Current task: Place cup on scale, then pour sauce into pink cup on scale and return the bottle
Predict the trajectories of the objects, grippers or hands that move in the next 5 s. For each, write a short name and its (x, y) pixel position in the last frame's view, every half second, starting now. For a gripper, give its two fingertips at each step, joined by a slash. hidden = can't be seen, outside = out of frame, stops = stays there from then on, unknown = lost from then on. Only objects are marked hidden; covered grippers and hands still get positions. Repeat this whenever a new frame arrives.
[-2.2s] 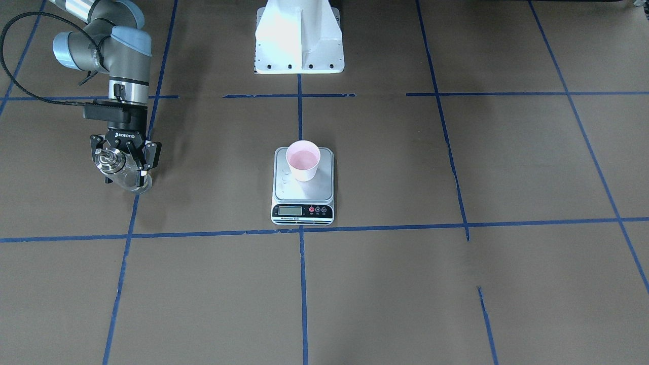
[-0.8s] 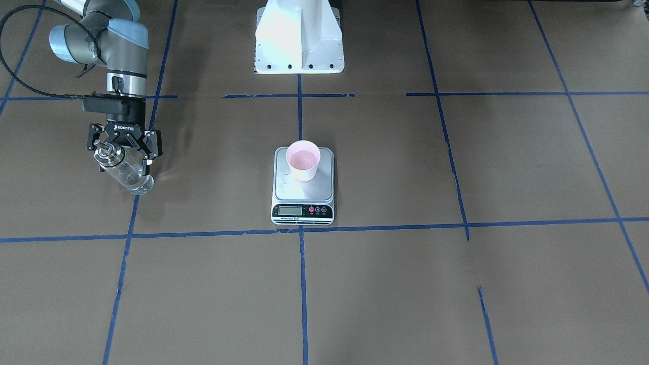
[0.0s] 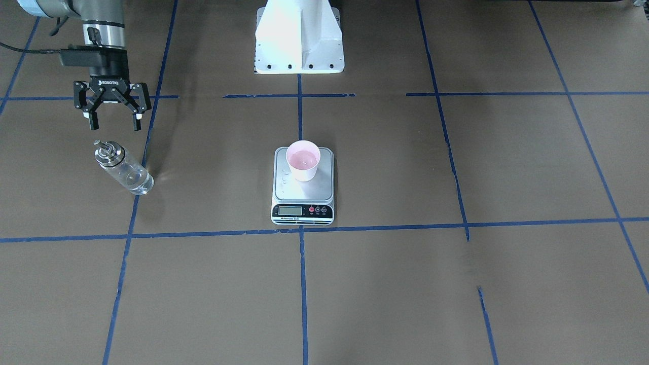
robot's right gripper: (136, 131)/(97, 130) (103, 100)/(56, 96) (33, 95)/outside outside outside outside outside outside outside outside outside

